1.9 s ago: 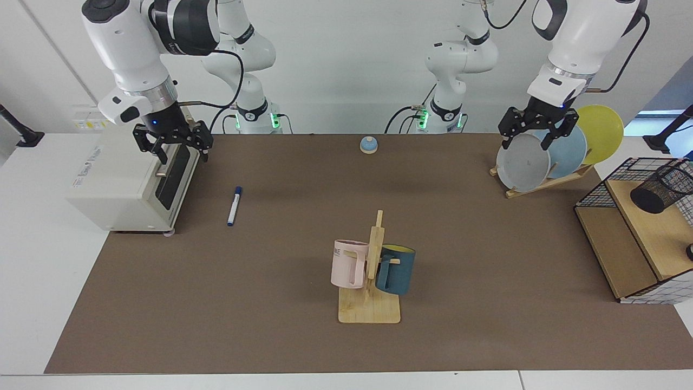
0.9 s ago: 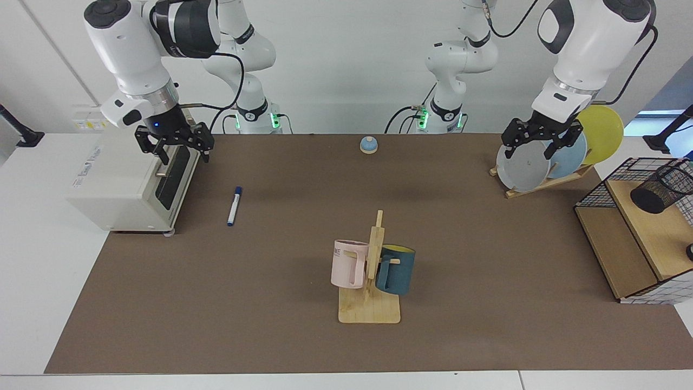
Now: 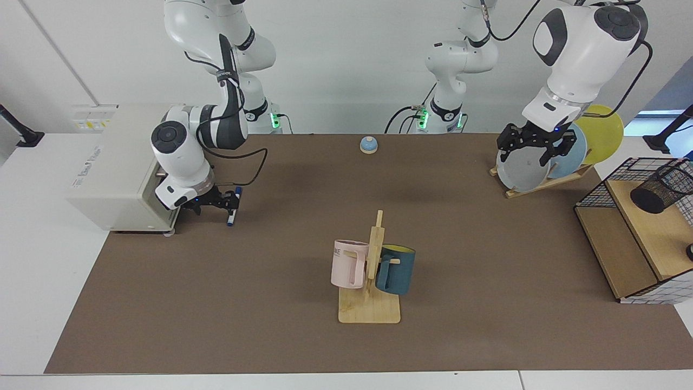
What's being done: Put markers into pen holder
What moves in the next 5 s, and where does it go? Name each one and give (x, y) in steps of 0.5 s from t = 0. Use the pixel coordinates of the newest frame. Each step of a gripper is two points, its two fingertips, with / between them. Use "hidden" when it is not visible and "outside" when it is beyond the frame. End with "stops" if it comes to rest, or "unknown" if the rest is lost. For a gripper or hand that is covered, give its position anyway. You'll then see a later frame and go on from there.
white marker with blue cap: (234, 206) (234, 206) (234, 206) (234, 206) (235, 205) (242, 195) (257, 188) (356, 155) (392, 159) (398, 161) (400, 159)
robot's left gripper: (504, 160)/(541, 164) (505, 156)/(542, 169) (506, 154)/(540, 172) (504, 153)/(536, 173) (500, 151)/(530, 173) (497, 150)/(520, 176) (466, 147)/(481, 174) (438, 140)/(457, 166) (415, 124)/(436, 146) (413, 123)/(438, 142) (400, 139)/(422, 158)
robot's right gripper: (201, 213)/(231, 213) (210, 217)/(239, 217) (213, 218)/(241, 219) (222, 220)/(235, 220) (226, 221)/(231, 221) (240, 204)/(244, 205) (302, 174)/(305, 177) (343, 172)/(345, 176) (380, 171)/(381, 176) stops

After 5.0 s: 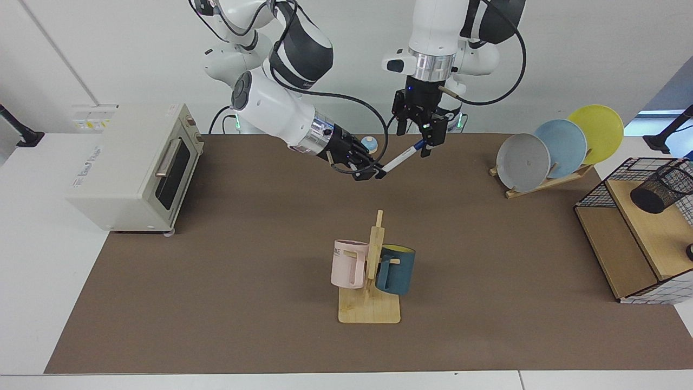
white marker with blue cap: (400, 159) (400, 158) (399, 159) (444, 166) (521, 170) (578, 161) (650, 147) (690, 154) (688, 167) (676, 183) (666, 187)
robot's left gripper: (400, 139)/(422, 158) (398, 154)/(407, 162) (401, 157)/(405, 161) (437, 161)/(443, 166) (520, 168)/(527, 173) (590, 156)/(596, 161) (661, 139)/(667, 144) outside outside (692, 156)/outside (656, 150)/(691, 174)
robot's right gripper: (381, 171)/(383, 175) (380, 171)/(382, 175) (380, 171)/(382, 176) (342, 160)/(364, 174) (248, 173)/(282, 174) (195, 181)/(235, 178) (179, 153)/(219, 149) (182, 154)/(221, 149) (181, 154)/(221, 149) (179, 154)/(219, 150) (160, 153)/(199, 151)

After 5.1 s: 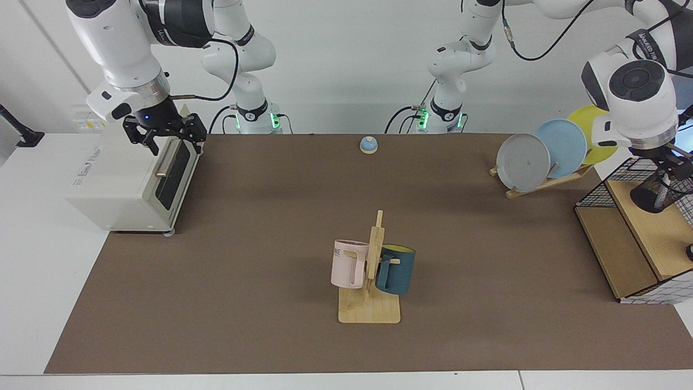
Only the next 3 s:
robot's left gripper: (640, 155)/(675, 178) (586, 174)/(625, 190) (530, 185)/(568, 190) (520, 182)/(557, 182) (521, 169)/(557, 169) (522, 165)/(558, 165) (518, 163)/(556, 164)
robot's right gripper: (159, 153)/(198, 152) (163, 153)/(202, 151) (162, 153)/(201, 151) (187, 128)/(222, 123) (190, 131)/(225, 124) stops

